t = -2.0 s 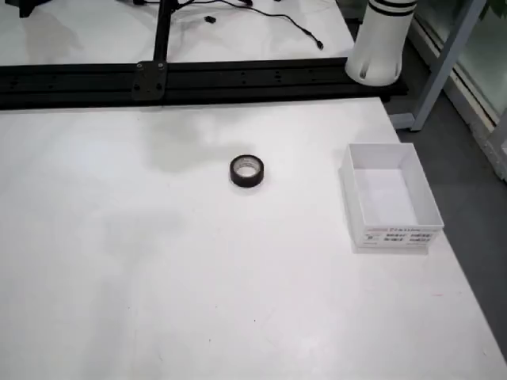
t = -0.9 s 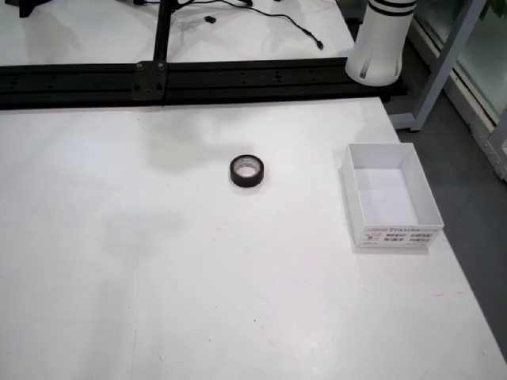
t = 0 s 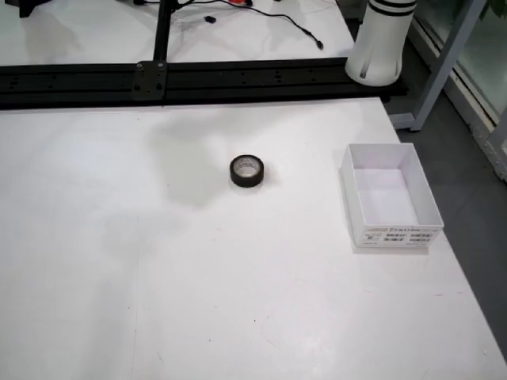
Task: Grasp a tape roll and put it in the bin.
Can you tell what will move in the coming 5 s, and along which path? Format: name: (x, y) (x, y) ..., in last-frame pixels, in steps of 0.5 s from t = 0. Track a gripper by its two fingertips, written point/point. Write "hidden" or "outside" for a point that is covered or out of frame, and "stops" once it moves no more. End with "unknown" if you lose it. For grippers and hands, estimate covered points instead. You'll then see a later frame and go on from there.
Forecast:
black tape roll: (247, 171) (247, 171) (247, 171) (247, 171) (247, 171) (247, 171) (247, 171) (247, 171) (250, 175) (257, 173) (270, 162)
robot gripper with red fingers: (233, 2)/(240, 2) (235, 49)/(246, 51) (244, 79)/(255, 84) (252, 110)/(263, 117) (252, 128)/(263, 136) (251, 143)/(261, 152) (244, 162)/(255, 171) (242, 173)/(253, 182) (252, 181)/(258, 187) (260, 176)/(266, 181) (274, 160)/(280, 164)

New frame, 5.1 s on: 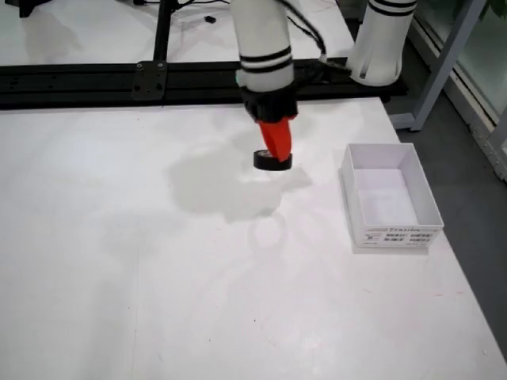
black tape roll: (273, 160) (339, 136) (391, 131) (390, 157) (380, 191) (382, 204) (381, 202) (381, 199) (381, 201) (381, 206) (382, 206)
robot gripper with red fingers: (277, 157)/(283, 161) (345, 131)/(354, 134) (402, 125)/(412, 128) (397, 149)/(408, 153) (385, 166)/(399, 170) (387, 165)/(391, 166) (349, 114)/(353, 115) (293, 57)/(295, 58) (258, 26)/(260, 27) outside outside

